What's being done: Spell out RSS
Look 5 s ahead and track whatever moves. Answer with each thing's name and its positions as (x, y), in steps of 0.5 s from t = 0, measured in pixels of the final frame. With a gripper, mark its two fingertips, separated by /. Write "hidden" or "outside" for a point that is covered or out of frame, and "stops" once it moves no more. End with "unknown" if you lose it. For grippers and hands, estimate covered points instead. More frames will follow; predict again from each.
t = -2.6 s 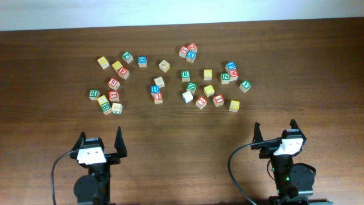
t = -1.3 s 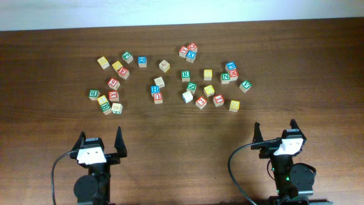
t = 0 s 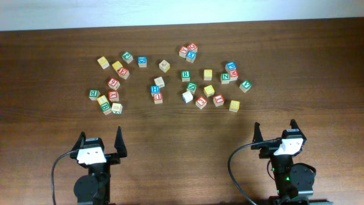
robot's left gripper: (85, 132)/(116, 129) (85, 132)/(116, 129) (86, 132)/(117, 129) (90, 131)/(121, 129) (95, 129)/(125, 130) (101, 128)/(131, 132) (111, 127)/(140, 136) (110, 126)/(140, 135) (108, 124)/(139, 134) (107, 123)/(137, 132) (103, 124)/(132, 129)

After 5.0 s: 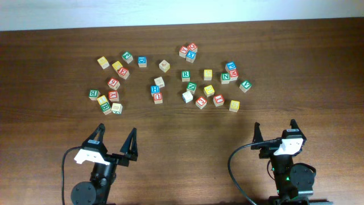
robot's left gripper: (103, 124)/(132, 129) (104, 125)/(132, 129) (104, 125)/(132, 130) (104, 125)/(132, 129) (102, 127)/(131, 131) (103, 108)/(136, 122) (140, 83)/(158, 98) (117, 92)/(148, 95) (83, 106)/(112, 93) (67, 124)/(93, 104) (62, 132)/(84, 108)

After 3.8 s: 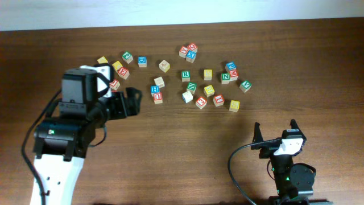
robot's left gripper: (106, 98)/(137, 94) (65, 121)/(92, 101) (68, 129)/(92, 107) (61, 133)/(83, 109) (62, 135)/(84, 111) (85, 132)/(108, 114) (84, 131)/(109, 113) (84, 130)/(109, 113) (75, 131)/(99, 110) (74, 132)/(98, 111) (85, 127)/(108, 111)
robot's right gripper: (257, 124)/(287, 122) (257, 124)/(287, 122) (257, 124)/(287, 122) (257, 124)/(287, 122) (257, 124)/(287, 122) (257, 124)/(287, 122) (236, 137)/(253, 122) (255, 149)/(278, 117) (230, 108)/(251, 96) (203, 101)/(219, 99) (201, 106)/(226, 107)

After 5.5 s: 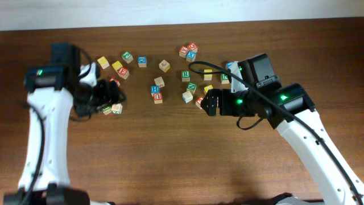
robot's left gripper: (100, 108)/(124, 98) (113, 107)/(136, 102) (71, 111)/(96, 97) (81, 110)/(102, 96) (63, 120)/(85, 100) (61, 122)/(82, 100) stops
robot's right gripper: (202, 105)/(228, 106) (202, 105)/(228, 106) (202, 105)/(228, 106) (202, 105)/(228, 106) (202, 105)/(228, 106) (183, 81)/(209, 81) (181, 74)/(197, 73) (173, 75)/(190, 72) (178, 79)/(191, 77) stops

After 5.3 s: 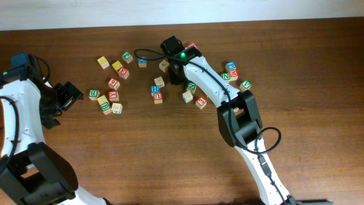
robot's right gripper: (180, 79)/(187, 78) (184, 78)/(189, 77) (188, 73)/(191, 72) (182, 94)/(185, 93) (188, 114)/(192, 114) (174, 136)/(178, 136) (168, 135)/(175, 134) (167, 135)/(174, 134) (166, 135)/(173, 134) (166, 135)/(173, 134) (169, 134)/(185, 133)

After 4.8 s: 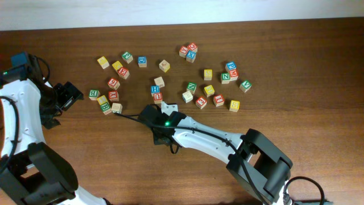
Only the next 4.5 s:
yellow letter S block: (234, 106) (234, 106) hidden (234, 106) (234, 106) (234, 106) (235, 106) (234, 108) (230, 114) (201, 140)
robot's right gripper: (161, 135)/(178, 134) (162, 109)/(185, 108) (193, 95)/(217, 98) (233, 93)/(255, 99) (227, 102)/(245, 105) (229, 105)/(242, 108) (231, 106)/(239, 108) (234, 108)/(239, 108) (230, 111)/(236, 112) (190, 140)/(197, 139)

